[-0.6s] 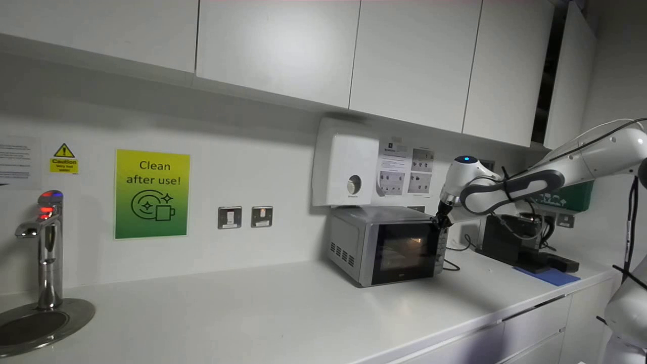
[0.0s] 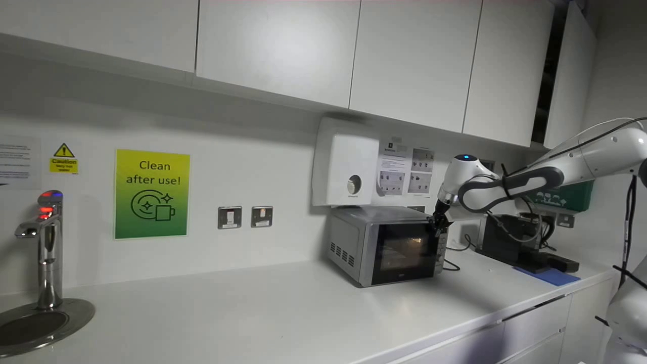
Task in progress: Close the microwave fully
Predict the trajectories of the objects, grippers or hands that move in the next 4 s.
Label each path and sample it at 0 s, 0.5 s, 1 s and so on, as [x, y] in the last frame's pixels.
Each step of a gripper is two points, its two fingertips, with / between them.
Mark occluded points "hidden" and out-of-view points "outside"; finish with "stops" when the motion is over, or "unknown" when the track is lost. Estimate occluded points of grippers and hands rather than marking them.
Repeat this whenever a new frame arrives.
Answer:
gripper: [435, 235]/[435, 235] [433, 238]/[432, 238] [433, 242]/[433, 242] [440, 245]/[440, 246] [459, 242]/[459, 242] [478, 241]/[478, 241] [489, 240]/[488, 240] [493, 240]/[491, 241] [500, 239]/[484, 242]

